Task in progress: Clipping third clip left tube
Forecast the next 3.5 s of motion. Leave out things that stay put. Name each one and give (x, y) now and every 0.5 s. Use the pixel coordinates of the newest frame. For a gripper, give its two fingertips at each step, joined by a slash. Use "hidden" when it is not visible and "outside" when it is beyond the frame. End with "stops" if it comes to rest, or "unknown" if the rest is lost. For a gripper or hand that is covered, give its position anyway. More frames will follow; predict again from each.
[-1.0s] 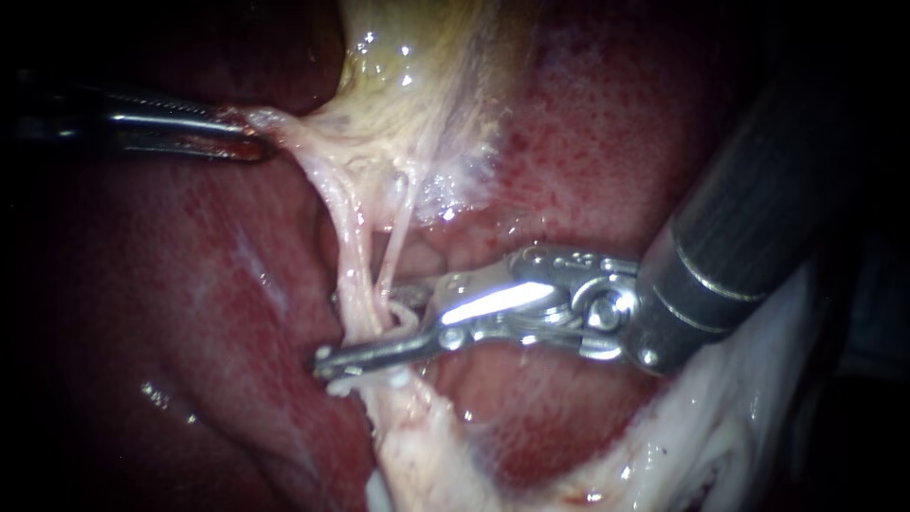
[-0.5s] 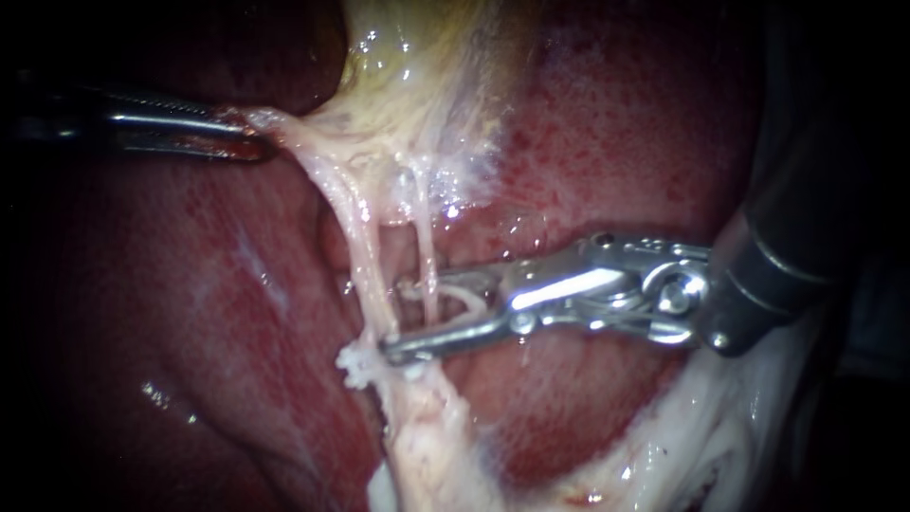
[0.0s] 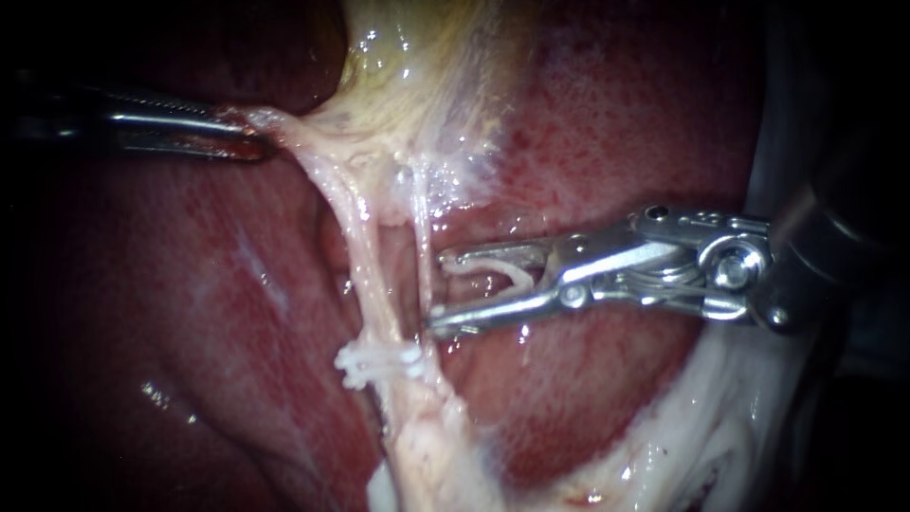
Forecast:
white surgical clip: (492, 286) (441, 300) (446, 289) (405, 296) (364, 303) (351, 296) (344, 291) (343, 284)
right gripper: (439, 260)/(427, 324) (390, 274)/(375, 337) (401, 265)/(388, 326) (355, 272)/(344, 334) (309, 280)/(300, 342) (296, 276)/(288, 330) (289, 283)/(285, 311) (286, 279)/(283, 294)

